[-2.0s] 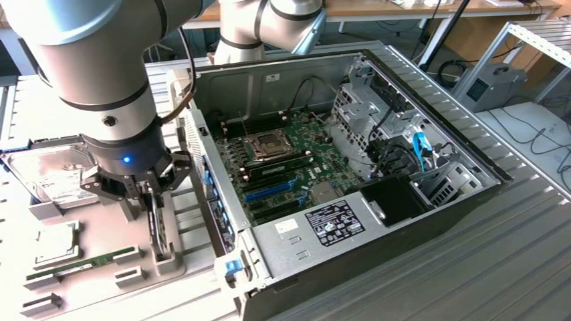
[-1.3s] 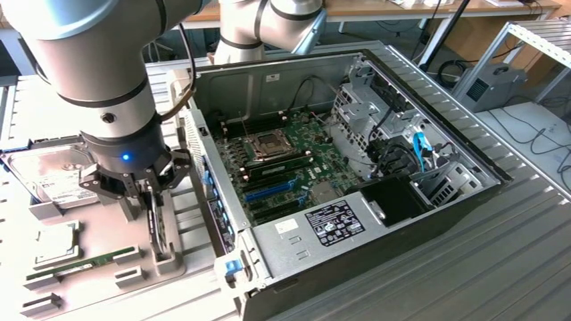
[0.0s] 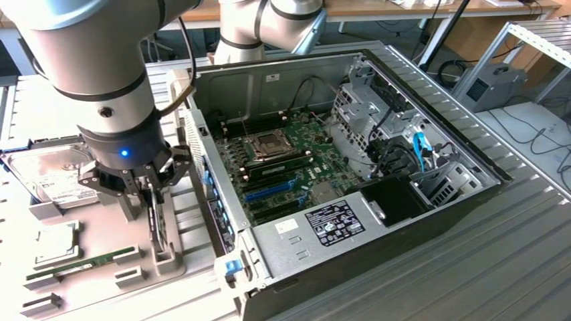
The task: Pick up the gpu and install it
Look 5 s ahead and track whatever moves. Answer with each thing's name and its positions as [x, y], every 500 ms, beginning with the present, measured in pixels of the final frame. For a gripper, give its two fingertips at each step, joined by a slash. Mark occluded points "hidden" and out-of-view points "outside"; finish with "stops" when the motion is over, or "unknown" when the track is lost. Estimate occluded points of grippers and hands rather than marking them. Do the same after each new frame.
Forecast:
graphics card: [155, 213] [155, 213] [154, 212] [154, 211] [153, 209] [153, 208] [152, 207] [152, 205] stops
gripper: [161, 199]/[149, 202] [160, 198]/[149, 201] [160, 197]/[148, 200] [160, 196]/[148, 199] [159, 195]/[147, 197] [159, 193]/[146, 196] [158, 192]/[146, 194] [158, 190]/[145, 193] [157, 189]/[145, 191] stops

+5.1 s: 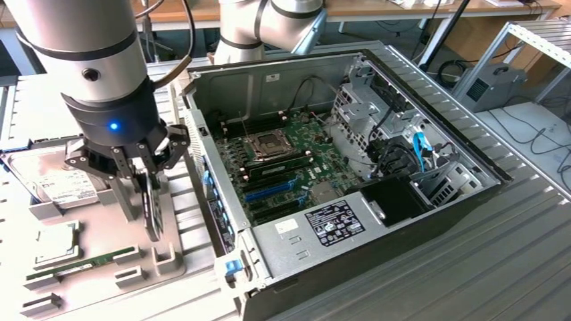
graphics card: [150, 202] [150, 200] [149, 199] [149, 197] [148, 196] [148, 195] [148, 193] [147, 192] [146, 190] stops
gripper: [156, 185]/[143, 188] [156, 184]/[143, 186] [155, 182]/[142, 184] [154, 180]/[141, 183] [154, 178]/[141, 181] [153, 177]/[140, 180] [153, 175]/[140, 178] [153, 174]/[139, 177] stops

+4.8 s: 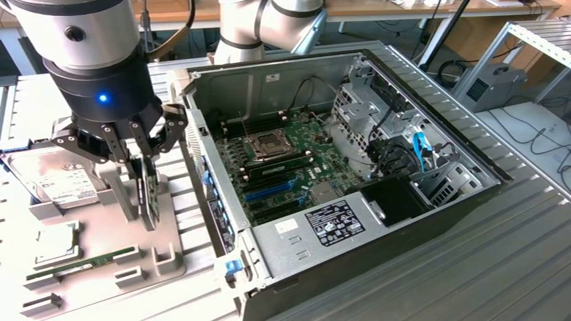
graphics card: [145, 188] [145, 186] [145, 185] [145, 184] [144, 182] [143, 180] [143, 178] [142, 177] [142, 176] stops
gripper: [152, 171]/[138, 174] [151, 170]/[138, 173] [151, 168]/[137, 171] [150, 166]/[136, 169] [150, 164]/[135, 167] [149, 162]/[135, 165] [148, 160]/[134, 162] [147, 158]/[133, 160] [147, 156]/[132, 158] stops

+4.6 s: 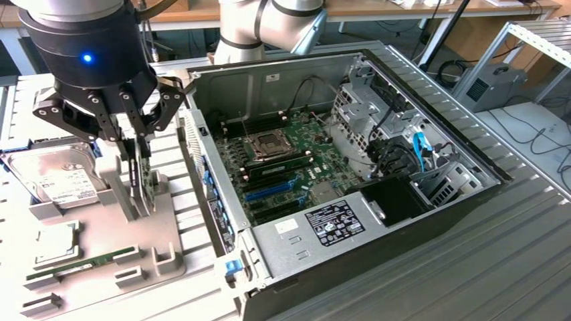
graphics card: [141, 174] [140, 172] [139, 170] [138, 168] [138, 167] [137, 165] [137, 163] [136, 161] [135, 159] [135, 157] [134, 154]
gripper: [146, 153]/[131, 156] [145, 152]/[131, 154] [145, 150]/[130, 152] [144, 148]/[129, 150] [143, 146]/[128, 148] [143, 143]/[127, 146] [142, 141]/[126, 143] [141, 138]/[125, 141] [140, 135]/[124, 138] [139, 133]/[123, 135] [139, 131]/[122, 133]

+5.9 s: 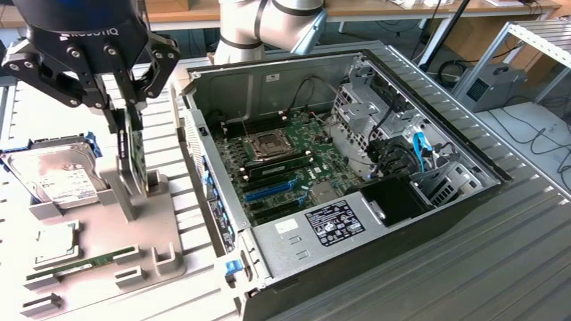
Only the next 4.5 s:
graphics card: [132, 150] [131, 148] [130, 146] [130, 143] [128, 141] [127, 139] [126, 136] [125, 133] [124, 131] [123, 128]
gripper: [137, 126]/[121, 128] [136, 123]/[120, 126] [135, 120]/[118, 123] [134, 117]/[117, 120] [133, 114]/[116, 117] [132, 111]/[115, 114] [132, 109]/[114, 111] [131, 106]/[113, 108] [130, 104]/[112, 106] [130, 101]/[111, 104]

